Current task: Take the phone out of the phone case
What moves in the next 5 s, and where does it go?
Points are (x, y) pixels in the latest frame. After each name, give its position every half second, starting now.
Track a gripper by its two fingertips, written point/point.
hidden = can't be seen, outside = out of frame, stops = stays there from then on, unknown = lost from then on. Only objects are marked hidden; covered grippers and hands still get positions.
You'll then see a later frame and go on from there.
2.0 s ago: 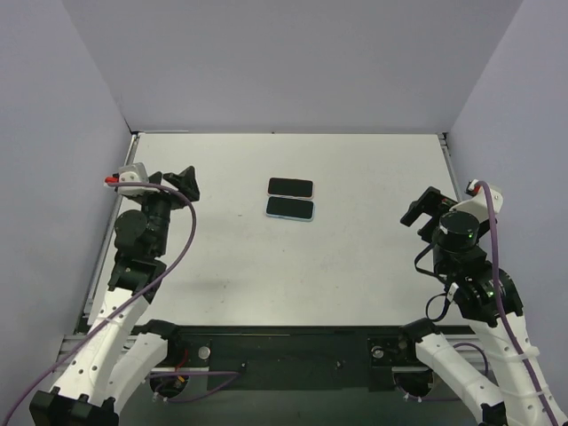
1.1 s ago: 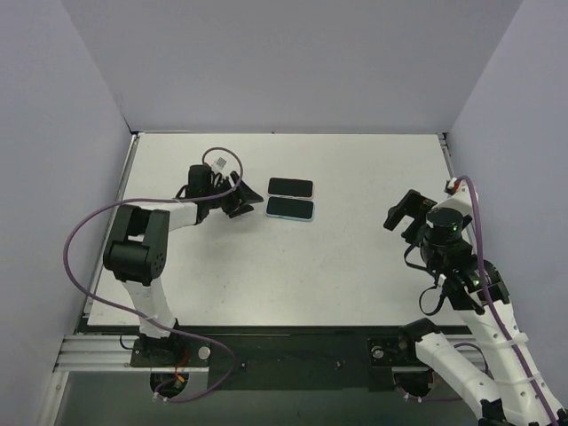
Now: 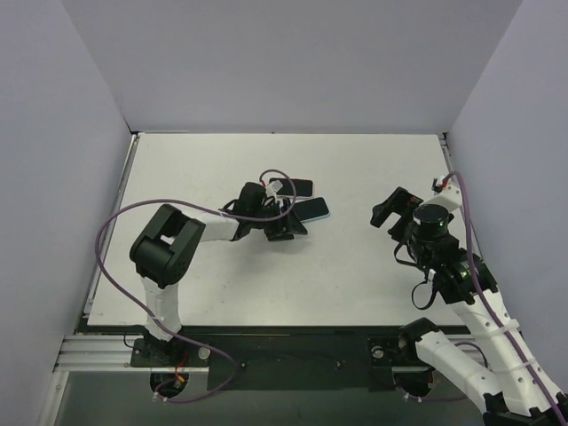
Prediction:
black phone: (304, 211) (304, 211) (304, 211) (304, 211) (310, 219) (311, 221) (311, 221) (297, 226) (299, 224) (308, 233) (310, 234)
light blue phone case: (304, 211) (304, 211) (304, 211) (304, 211) (310, 220) (311, 222) (311, 222) (297, 227) (300, 224) (309, 233) (311, 234)
robot's left gripper: (292, 236)/(306, 231) (287, 175)/(305, 180) (287, 197)/(304, 203) (287, 206)/(305, 212) (299, 213)/(318, 222) (303, 213)/(323, 225) (303, 214)/(322, 226) (288, 218)/(310, 229) (289, 214)/(310, 226) (301, 223)/(320, 238) (302, 223)/(322, 238)
robot's right gripper: (375, 208)/(408, 224) (380, 212)/(413, 228) (391, 211)/(425, 226) (388, 211)/(423, 226) (389, 211)/(424, 226) (391, 211)/(426, 227) (399, 213)/(434, 230) (406, 215)/(440, 236) (365, 210)/(390, 226) (328, 208)/(341, 214) (317, 214)/(333, 220)

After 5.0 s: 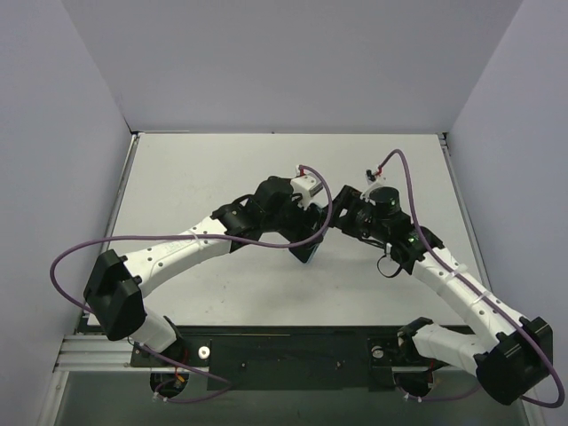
black phone: (310, 234) (311, 233) (333, 229) (344, 221) (350, 206) (348, 200) (343, 203) (343, 196) (342, 200) (340, 199) (333, 195)
light blue phone case: (311, 234) (312, 233) (334, 230) (345, 222) (350, 207) (348, 200) (343, 203) (343, 196) (342, 200) (340, 199) (333, 195)
robot's left gripper: (302, 223)/(322, 238) (306, 221)/(325, 236) (300, 188)/(313, 197) (318, 199)/(323, 205) (326, 207)/(329, 210) (332, 211)/(331, 213) (309, 188)/(315, 195) (326, 209)/(325, 211) (325, 213)/(324, 214) (325, 213)/(324, 214) (282, 199)/(289, 202)
robot's right gripper: (316, 215)/(332, 221) (323, 219)/(326, 220) (344, 216)/(347, 217) (364, 208)/(367, 209) (362, 194)/(365, 196) (359, 189)/(361, 190) (357, 191)/(359, 192) (356, 184)/(357, 184) (336, 187)/(338, 187) (337, 187)/(338, 187) (332, 180)/(333, 181)

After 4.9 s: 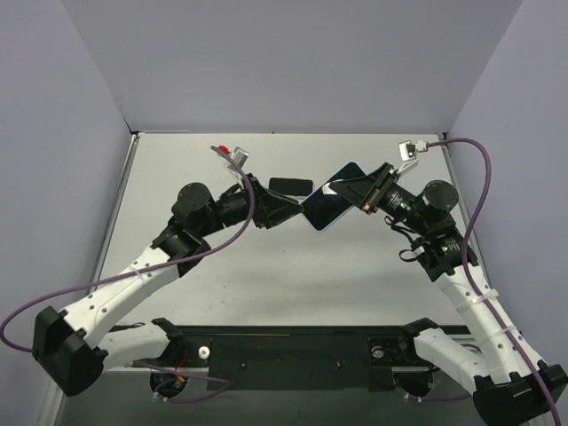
black phone: (335, 196) (326, 184) (316, 184) (315, 192) (315, 191) (316, 190) (316, 191) (314, 195) (314, 194) (316, 190) (320, 178)
light blue phone case: (335, 196) (326, 184) (316, 184) (315, 192) (315, 191) (316, 190) (316, 191) (314, 195) (314, 194) (316, 190) (320, 178)
robot's left gripper: (297, 202)/(303, 206) (263, 207)/(273, 208) (286, 214)/(289, 217) (287, 209)/(287, 210) (286, 208)/(284, 209) (285, 205)/(283, 205) (284, 203)/(282, 203) (286, 204)/(285, 204) (287, 204)/(285, 203) (288, 199)/(287, 199) (292, 189)/(290, 190)
robot's right gripper: (332, 183)/(333, 184) (323, 171)/(324, 173) (314, 170)/(313, 172) (312, 178)/(312, 179) (312, 177)/(311, 177) (312, 177)/(311, 177) (313, 178)/(312, 179) (311, 182)/(310, 183) (311, 180)/(310, 181) (313, 175)/(312, 177) (316, 163)/(314, 165)

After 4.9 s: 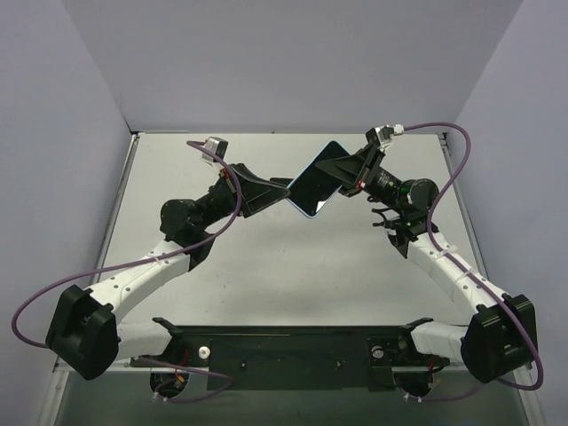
black phone: (319, 178) (320, 174) (324, 164) (329, 168) (313, 179) (311, 183) (310, 183) (304, 176) (302, 170) (303, 169) (293, 170)
light blue phone case: (319, 178) (320, 174) (324, 164) (329, 168) (313, 179) (311, 183) (310, 183) (304, 176) (302, 170) (303, 170) (293, 171)
robot's left gripper: (292, 190)/(290, 190) (294, 188)/(292, 189) (299, 198)/(299, 198) (293, 218)/(294, 227) (299, 214)/(299, 219) (298, 215)/(298, 217) (301, 216)/(301, 216) (293, 206)/(293, 206) (290, 197)/(290, 197) (290, 197)/(290, 197) (286, 197)/(287, 201)
robot's right gripper: (316, 164)/(314, 165) (315, 157)/(312, 160) (316, 141)/(312, 145) (328, 146)/(325, 148) (308, 160)/(308, 162) (306, 166)/(307, 167) (306, 167)/(307, 168) (298, 158)/(297, 162) (299, 151)/(297, 155) (300, 147)/(297, 152) (294, 148)/(291, 152)

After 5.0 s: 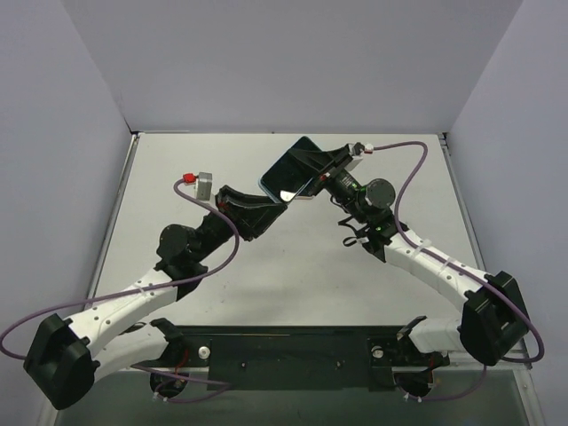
black phone: (292, 170) (299, 176) (303, 180) (303, 180) (302, 180) (301, 178) (301, 178) (298, 181) (291, 181) (275, 168) (269, 167)
light blue phone case: (292, 171) (299, 177) (303, 180) (303, 180) (302, 180) (301, 178) (301, 178) (298, 181) (291, 181) (276, 168) (270, 167)
robot's left gripper: (282, 198)/(285, 203) (282, 236)/(283, 245) (300, 217)/(292, 219) (302, 221)/(298, 224) (301, 218)/(301, 220) (296, 212)/(297, 210) (290, 203)/(290, 199) (289, 203)/(290, 201) (278, 197)/(278, 197) (267, 186)/(266, 185) (265, 188)/(265, 187)
robot's right gripper: (289, 150)/(286, 155) (298, 154)/(297, 157) (295, 164)/(295, 166) (296, 164)/(296, 166) (296, 163)/(296, 166) (296, 161)/(296, 163) (293, 163)/(293, 166) (290, 168)/(292, 169) (278, 192)/(284, 193) (276, 205)/(282, 205) (271, 200)/(273, 201)

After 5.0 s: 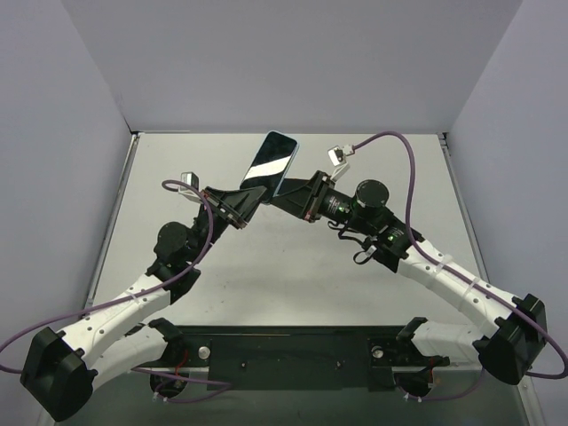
black phone: (269, 167) (271, 169) (278, 175) (311, 224) (314, 287) (315, 307) (316, 300) stops
light blue phone case: (270, 167) (279, 167) (313, 165) (402, 177) (406, 195) (393, 206) (389, 210) (382, 217) (369, 222) (376, 222) (368, 199)
robot's left gripper: (265, 188)/(265, 187) (265, 188)/(265, 187) (265, 191)/(265, 190) (295, 228)/(295, 228) (294, 313)/(294, 313) (299, 311)/(300, 311) (299, 305)/(300, 305) (291, 309)/(297, 307) (284, 301)/(298, 300) (271, 302)/(287, 302) (263, 287)/(281, 291)
robot's right gripper: (271, 200)/(273, 200) (266, 200)/(270, 200) (275, 199)/(277, 199) (394, 207)/(398, 209) (399, 216)/(403, 218) (388, 234)/(392, 235) (385, 237)/(389, 238) (379, 242)/(383, 243) (370, 248)/(374, 248) (372, 249)/(376, 250) (368, 210)/(372, 211)

